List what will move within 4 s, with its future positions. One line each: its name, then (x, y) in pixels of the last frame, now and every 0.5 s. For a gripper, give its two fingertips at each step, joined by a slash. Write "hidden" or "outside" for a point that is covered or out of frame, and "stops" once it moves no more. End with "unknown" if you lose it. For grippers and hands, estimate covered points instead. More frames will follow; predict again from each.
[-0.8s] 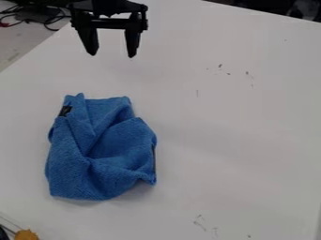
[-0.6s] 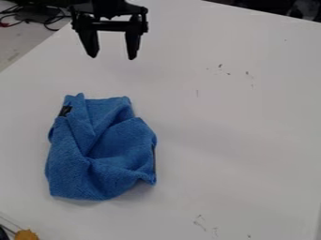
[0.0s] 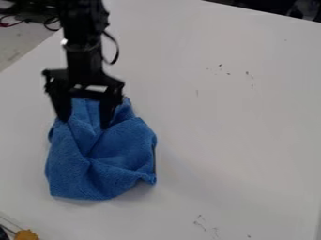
blue cloth: (100, 149) (100, 149) (112, 145) (141, 133) (176, 119) (199, 117) (212, 127) stops
black robot gripper: (65, 122)/(105, 129) (67, 145)/(105, 152) (81, 154)/(119, 161) (115, 141)/(151, 149) (151, 126)/(185, 134) (173, 125)/(208, 132) (185, 133)/(220, 141) (170, 87)/(209, 94) (162, 60)/(203, 66)

